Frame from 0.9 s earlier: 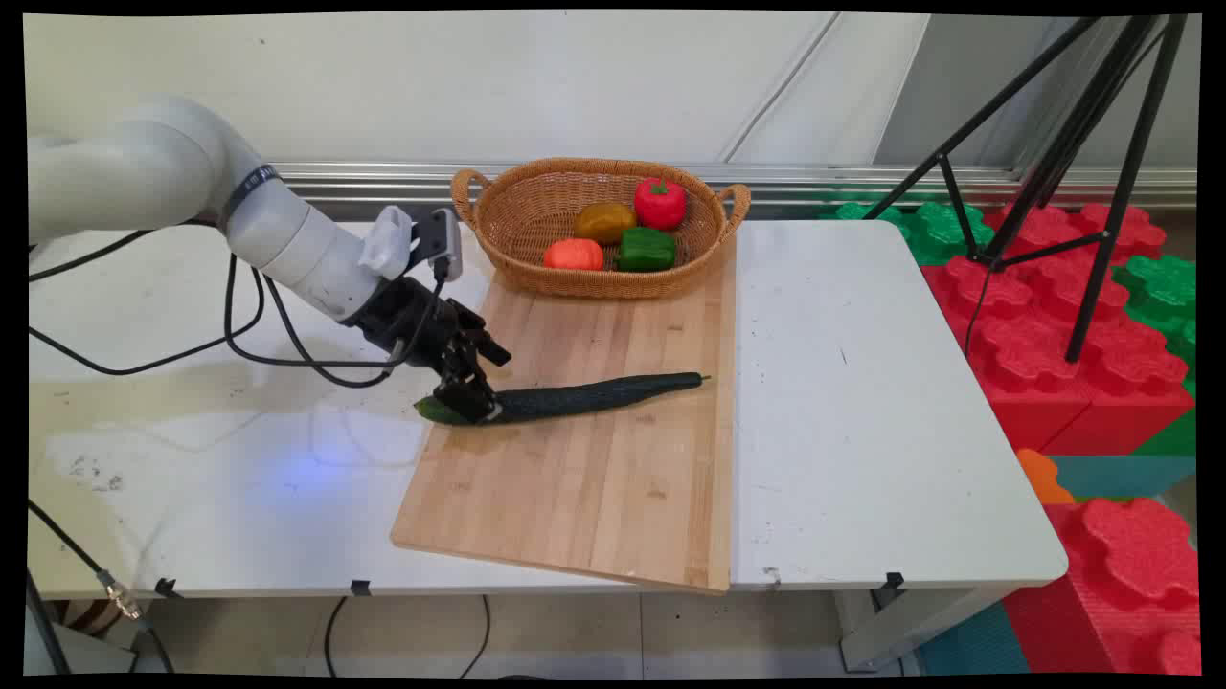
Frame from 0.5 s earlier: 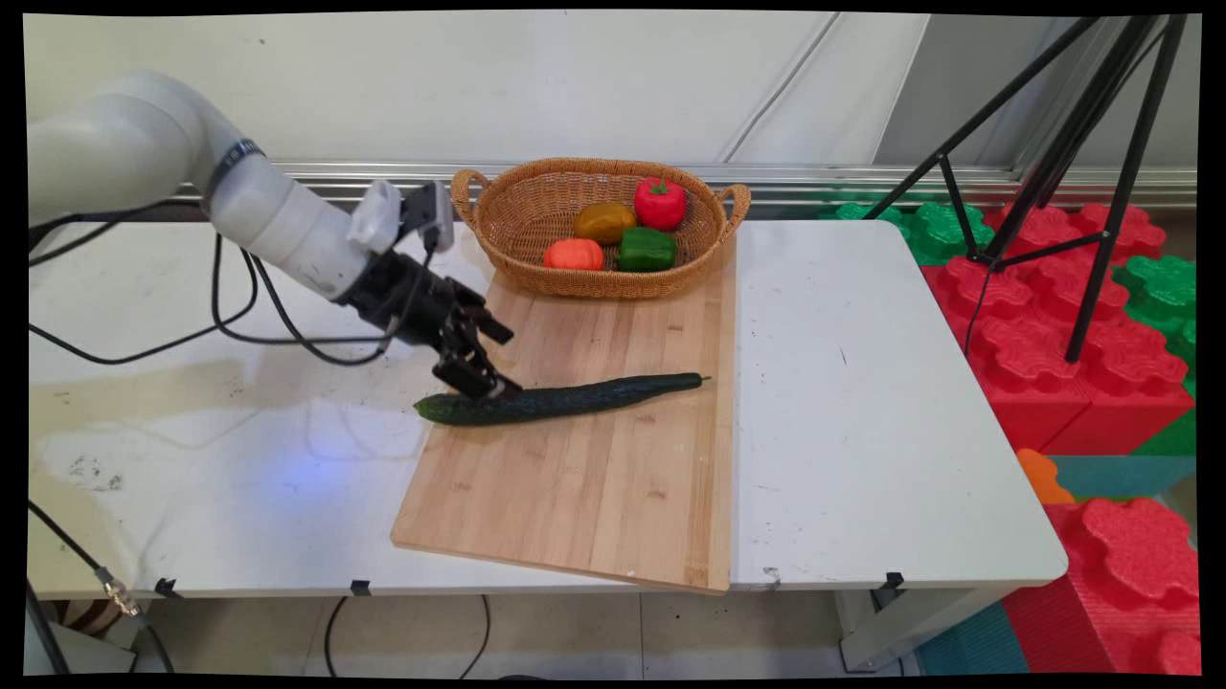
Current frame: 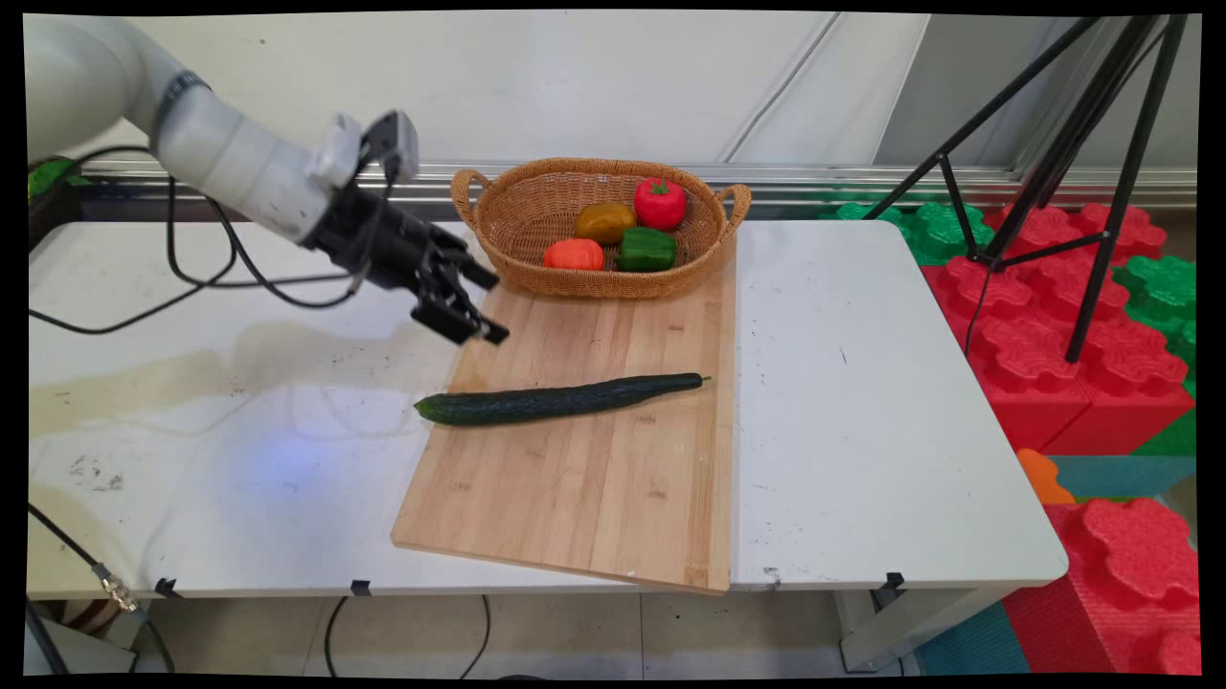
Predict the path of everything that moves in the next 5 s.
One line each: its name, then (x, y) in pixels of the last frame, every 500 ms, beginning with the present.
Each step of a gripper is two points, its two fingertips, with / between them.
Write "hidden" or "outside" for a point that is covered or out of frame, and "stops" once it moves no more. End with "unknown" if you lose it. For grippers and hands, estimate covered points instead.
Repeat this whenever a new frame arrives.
brown potato: (605, 224) (605, 224) (605, 224) (605, 224) (605, 224) (605, 224) (606, 222) (606, 219) (607, 217) (598, 201) (571, 183)
black robot gripper: (504, 337)/(496, 283) (502, 269)/(489, 219) (537, 227)/(518, 180) (570, 214)/(549, 170) (591, 225)/(570, 182) (605, 230)/(585, 190) (611, 231)/(593, 193) (614, 230)/(597, 196) (616, 230)/(601, 199) (606, 216)/(591, 185) (580, 197)/(565, 166)

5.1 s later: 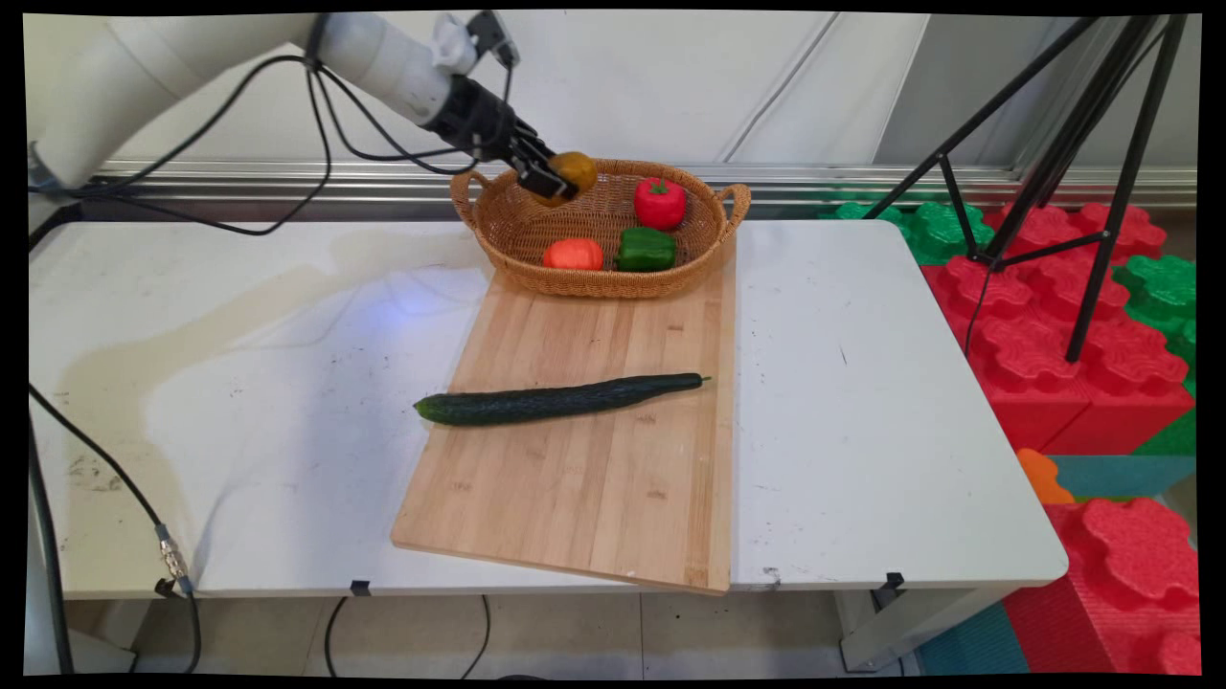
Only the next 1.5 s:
brown potato: (563, 178) (533, 167) (488, 209) (474, 282)
black robot gripper: (573, 191)/(557, 161) (539, 182)/(523, 150) (492, 224)/(483, 186) (478, 299)/(472, 259)

